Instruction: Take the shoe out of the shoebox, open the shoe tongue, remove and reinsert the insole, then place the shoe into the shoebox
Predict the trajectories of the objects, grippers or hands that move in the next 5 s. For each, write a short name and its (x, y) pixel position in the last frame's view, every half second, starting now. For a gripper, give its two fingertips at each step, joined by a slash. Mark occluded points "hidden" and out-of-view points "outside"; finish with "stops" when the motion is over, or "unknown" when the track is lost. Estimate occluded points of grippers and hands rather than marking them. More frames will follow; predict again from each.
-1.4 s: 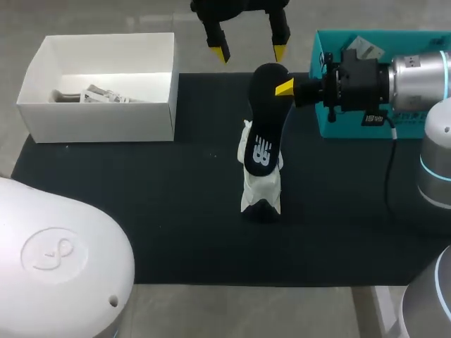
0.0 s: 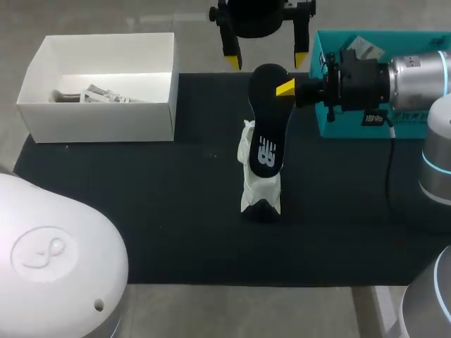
black insole with white logo: (269, 119) (272, 112) (275, 106) (278, 99) (278, 101) (276, 102) (275, 103) (269, 106) (263, 114) (259, 119) (257, 120)
robot's left gripper: (294, 64)/(244, 68) (284, 72)/(238, 82) (261, 68)/(225, 92) (265, 66)/(251, 89) (269, 73)/(266, 87) (276, 76)/(276, 86) (280, 82)/(280, 83) (274, 87)/(274, 88) (267, 95)/(267, 96) (265, 99)/(265, 101) (259, 99)/(259, 100)
robot's right gripper: (276, 93)/(277, 95) (285, 91)/(285, 93) (290, 86)/(290, 87) (287, 72)/(287, 74) (287, 74)/(287, 76) (284, 76)/(284, 78) (283, 75)/(283, 77) (299, 83)/(302, 108) (306, 76)/(316, 111) (346, 109)/(361, 137) (388, 104)/(407, 133)

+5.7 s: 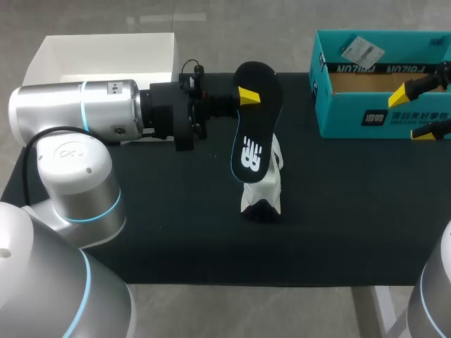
black insole with white logo: (255, 120) (256, 121) (258, 123) (260, 121) (265, 142) (265, 169) (265, 175) (270, 171) (275, 166) (274, 164) (272, 163)
robot's left gripper: (259, 100)/(259, 102) (257, 100)/(257, 102) (258, 109)/(258, 111) (260, 111)/(259, 112) (264, 134)/(263, 136) (262, 170)/(262, 172) (272, 168)/(272, 169) (283, 165)/(283, 166) (278, 158)/(278, 160) (278, 157)/(278, 159) (274, 158)/(274, 159)

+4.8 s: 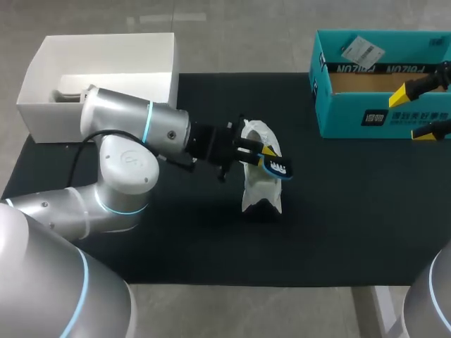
black insole with white logo: (272, 163) (272, 164) (271, 169) (268, 180) (268, 180) (265, 178) (266, 176) (266, 175) (265, 175) (266, 172) (266, 168)
robot's left gripper: (274, 157)/(274, 159) (274, 157)/(274, 159) (274, 160)/(274, 162) (269, 175)/(268, 176) (270, 174)/(270, 175) (264, 173)/(263, 174) (268, 169)/(267, 173) (270, 164)/(265, 176) (262, 172)/(262, 173) (264, 170)/(263, 171) (273, 165)/(266, 178)

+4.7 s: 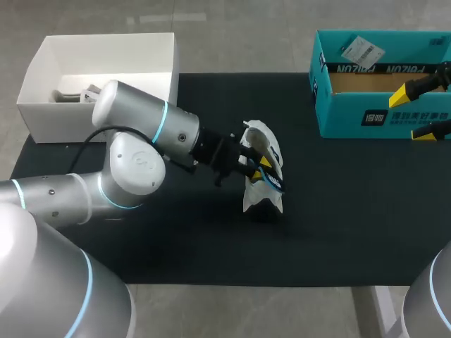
black insole with white logo: (266, 170) (266, 167) (265, 164) stops
robot's left gripper: (269, 168)/(267, 173) (270, 177)/(268, 180) (267, 173)/(266, 174) (268, 168)/(268, 168) (271, 164)/(266, 175) (269, 167)/(263, 180) (261, 174)/(261, 174) (259, 169)/(259, 169) (266, 163)/(259, 175) (262, 177)/(261, 177) (266, 175)/(264, 178)

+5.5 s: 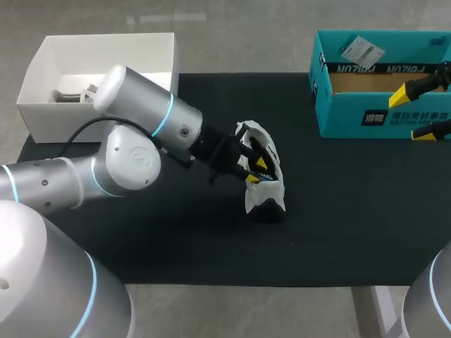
black insole with white logo: (263, 161) (263, 161) (262, 163) (262, 163) (262, 163) (262, 165) (262, 168) (262, 170) stops
robot's left gripper: (265, 169)/(259, 178) (261, 181)/(261, 181) (266, 159)/(254, 178) (265, 153)/(254, 163) (255, 151)/(255, 151) (260, 167)/(260, 167) (266, 186)/(266, 186) (266, 196)/(266, 196) (270, 184)/(270, 184) (271, 198)/(271, 198) (271, 183)/(271, 183)

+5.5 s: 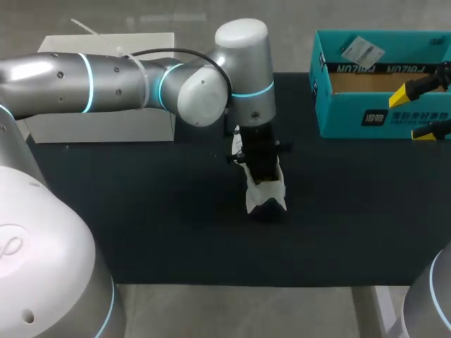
robot's left gripper: (264, 186)/(264, 186) (265, 169)/(265, 169) (265, 163)/(265, 163) (261, 161)/(261, 161) (271, 160)/(253, 163) (276, 152)/(243, 158) (263, 130)/(251, 133) (256, 143)/(256, 143) (258, 149)/(258, 149) stops

